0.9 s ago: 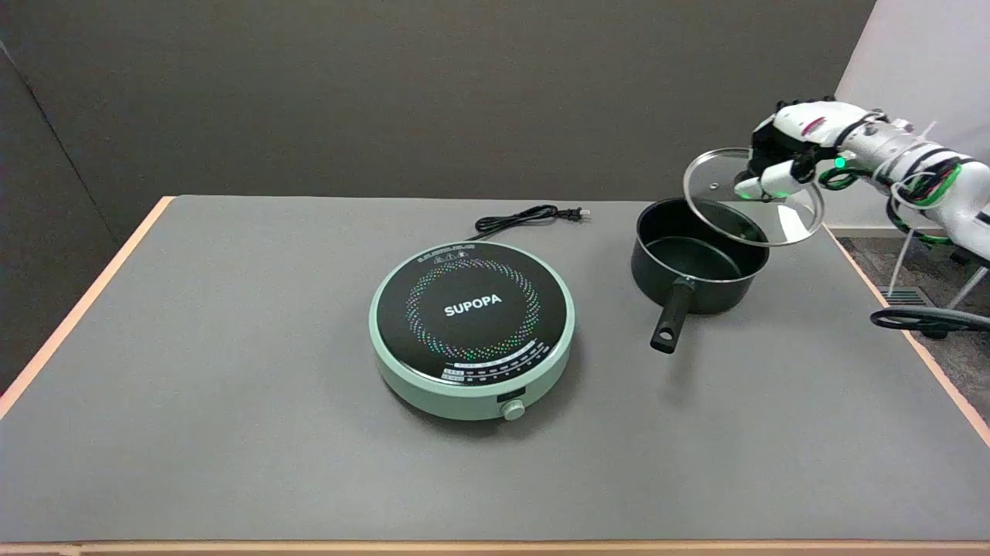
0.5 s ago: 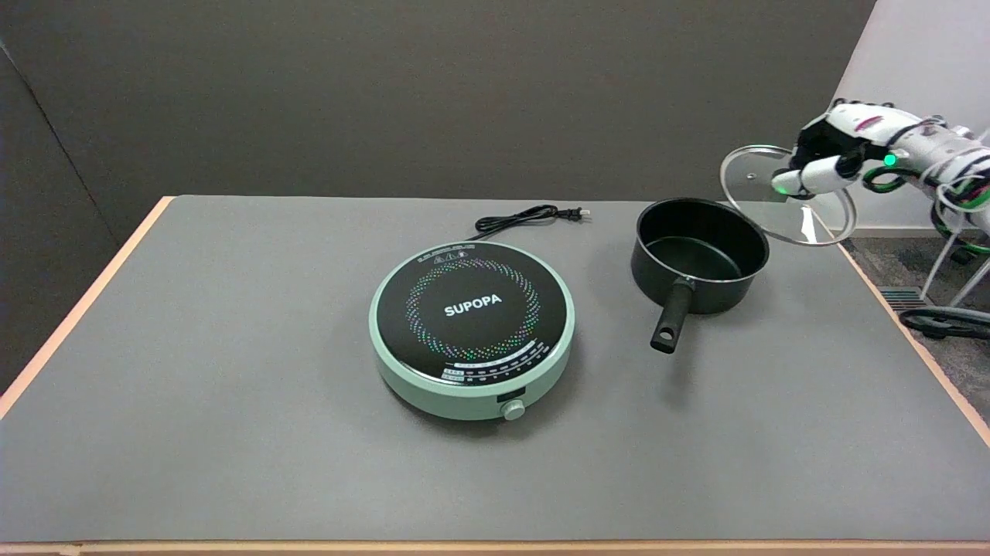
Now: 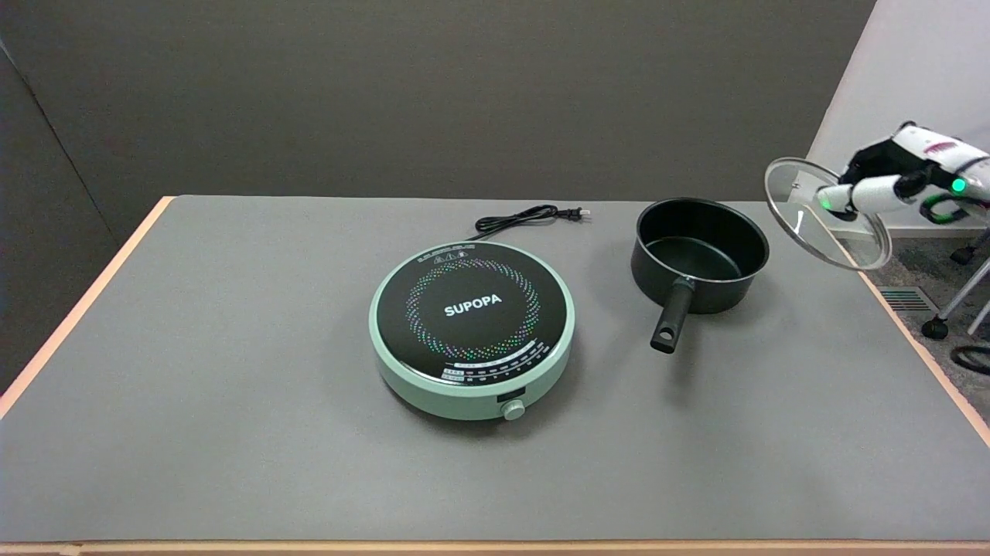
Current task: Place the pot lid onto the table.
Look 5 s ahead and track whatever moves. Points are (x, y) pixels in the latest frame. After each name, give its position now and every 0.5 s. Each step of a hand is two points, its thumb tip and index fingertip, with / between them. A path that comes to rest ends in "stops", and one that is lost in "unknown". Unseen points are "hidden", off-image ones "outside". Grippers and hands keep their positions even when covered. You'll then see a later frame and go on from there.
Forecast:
glass pot lid with black knob: (828, 215) (859, 254) (885, 296) (876, 330) (859, 352) (843, 359) (829, 354) stops
white five-fingered robot hand: (820, 198)/(840, 184) (852, 236)/(873, 221) (873, 276)/(896, 264) (858, 313)/(876, 300) (838, 339)/(853, 323) (820, 348)/(833, 330) (807, 343)/(820, 325) (808, 342)/(812, 316) (817, 347)/(806, 307) (817, 280)/(829, 243) (818, 213)/(852, 178)

